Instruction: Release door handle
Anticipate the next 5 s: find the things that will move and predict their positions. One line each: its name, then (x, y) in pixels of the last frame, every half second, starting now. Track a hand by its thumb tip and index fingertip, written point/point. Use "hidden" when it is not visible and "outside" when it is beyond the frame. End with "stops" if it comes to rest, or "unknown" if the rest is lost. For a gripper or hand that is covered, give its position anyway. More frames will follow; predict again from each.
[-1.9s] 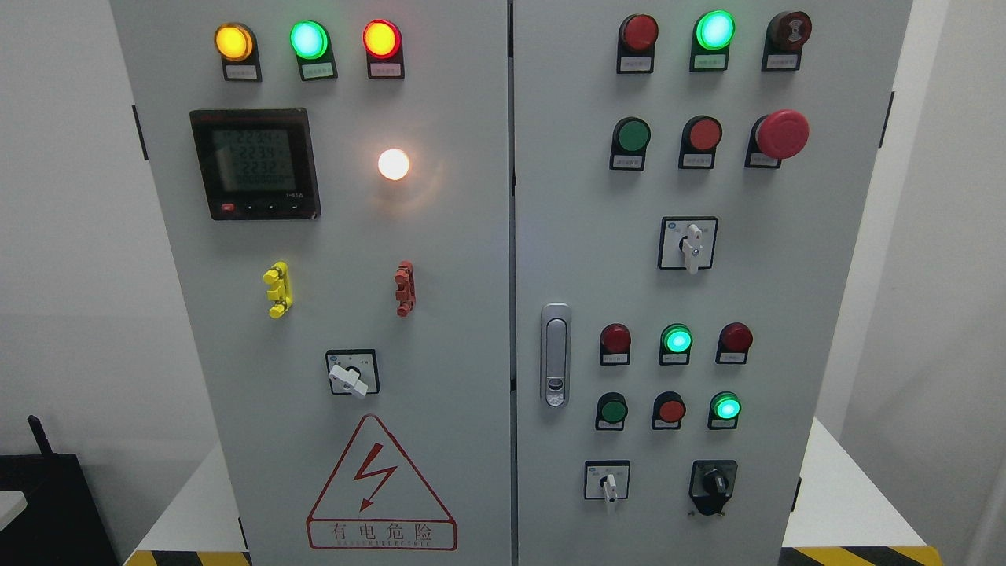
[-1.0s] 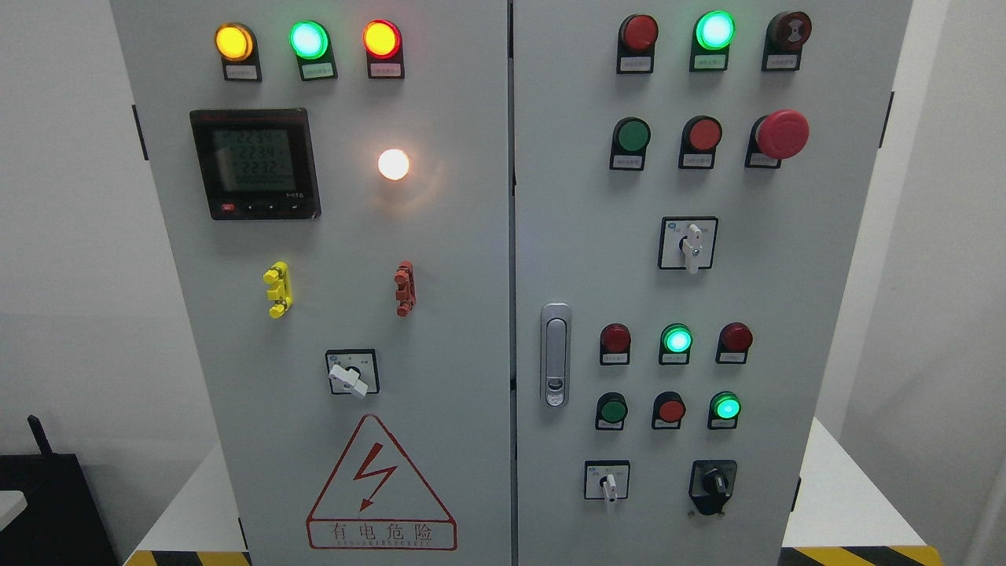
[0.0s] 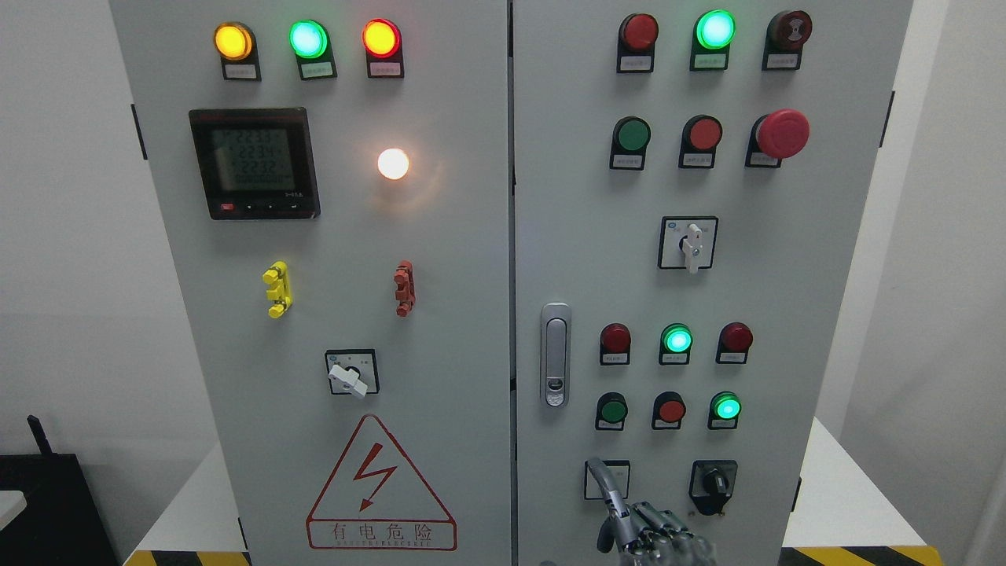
robot hand: (545, 563)/(591, 461) (528, 539)/(563, 442) (525, 514)/(556, 423) (527, 503)/(557, 414) (528, 492)/(559, 405) (530, 481)/(560, 396) (528, 484)/(558, 397) stops

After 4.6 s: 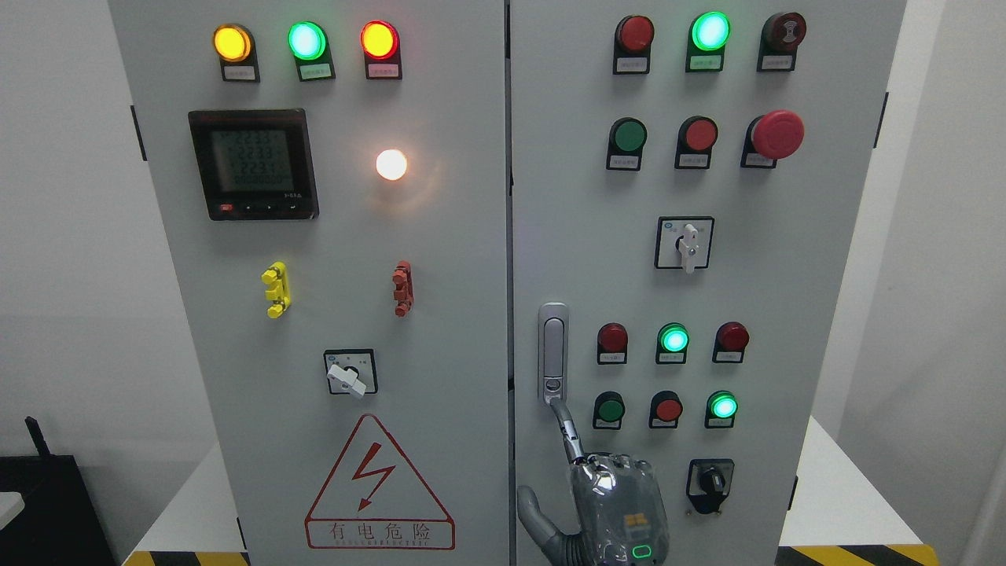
robot hand: (523, 489)/(553, 399) (524, 488)/(555, 400) (525, 488)/(556, 401) (525, 485)/(556, 399) (524, 480)/(556, 392) (526, 476)/(559, 388) (523, 493)/(551, 413) (526, 510)/(551, 467) (528, 487)/(562, 487) (528, 462)/(569, 482) (528, 440)/(574, 472)

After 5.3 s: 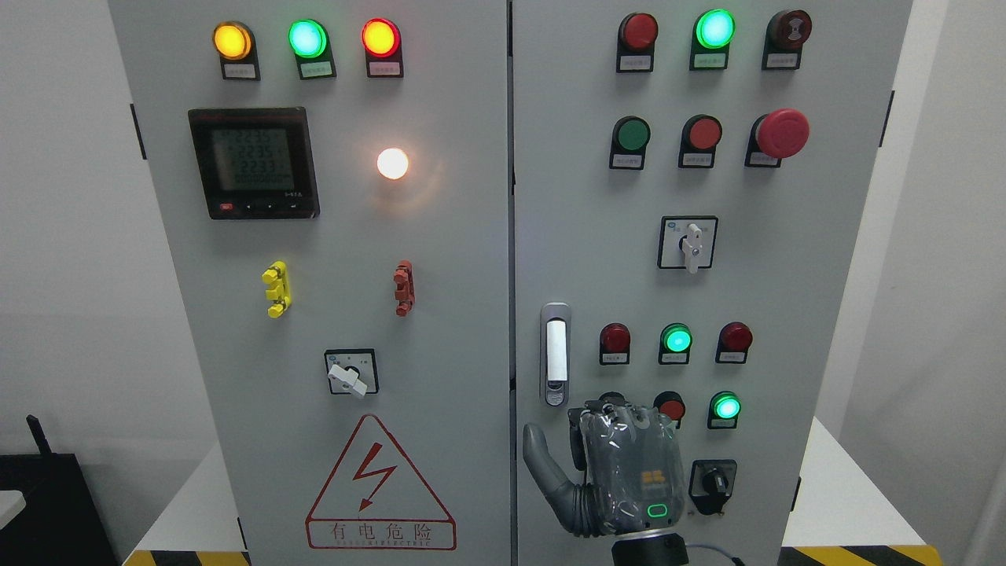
robot hand: (531, 426)/(578, 465) (530, 410)/(578, 450) (531, 397)/(579, 436) (531, 390)/(581, 429) (532, 387)/(582, 426) (535, 383)/(583, 425) (539, 380)/(585, 424) (542, 378)/(587, 423) (546, 375)/(591, 423) (550, 374)/(595, 423) (555, 374)/(599, 423)

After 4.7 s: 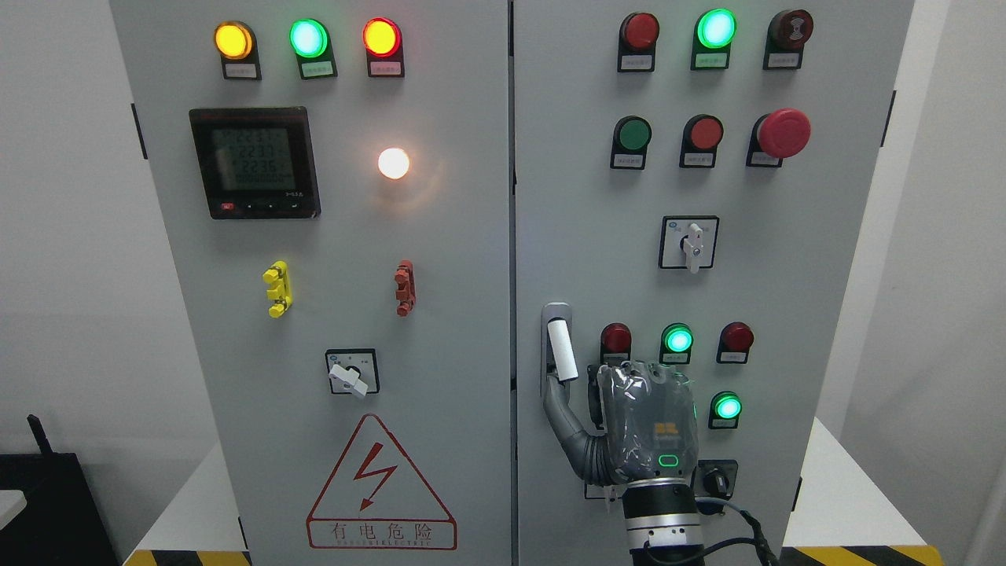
robot hand: (552, 374)/(597, 423) (557, 373)/(601, 423) (562, 373)/(604, 423) (566, 372)/(609, 422) (571, 371)/(613, 422) (576, 370)/(618, 420) (582, 369)/(622, 417) (586, 366)/(626, 415) (589, 365)/(629, 412) stops

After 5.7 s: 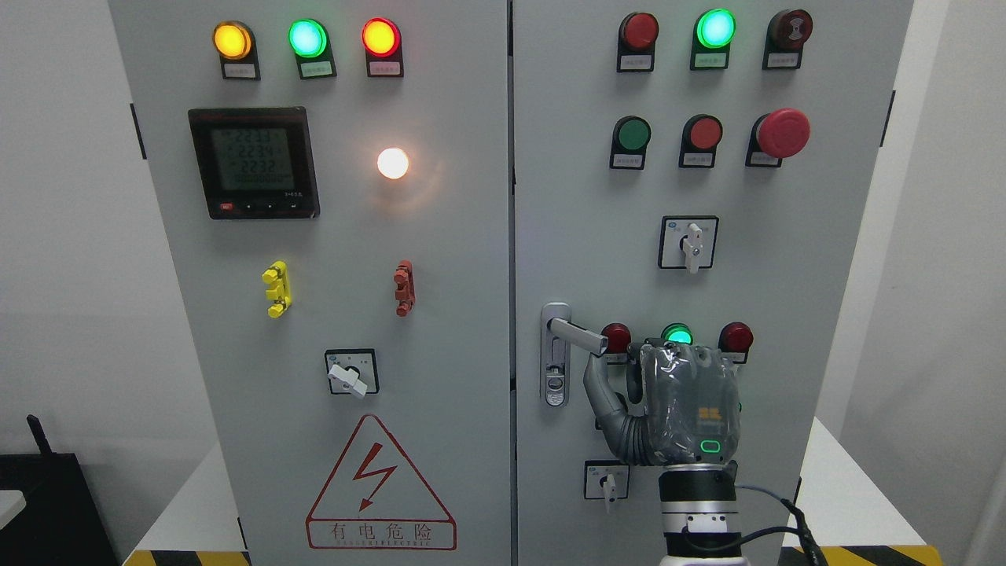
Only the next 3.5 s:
robot hand: (594, 355)/(635, 401) (597, 352)/(637, 398) (599, 352)/(638, 399) (617, 398)/(656, 443) (649, 441)/(678, 467) (699, 481)/(707, 461) (710, 464)/(740, 382) (726, 455)/(762, 360)

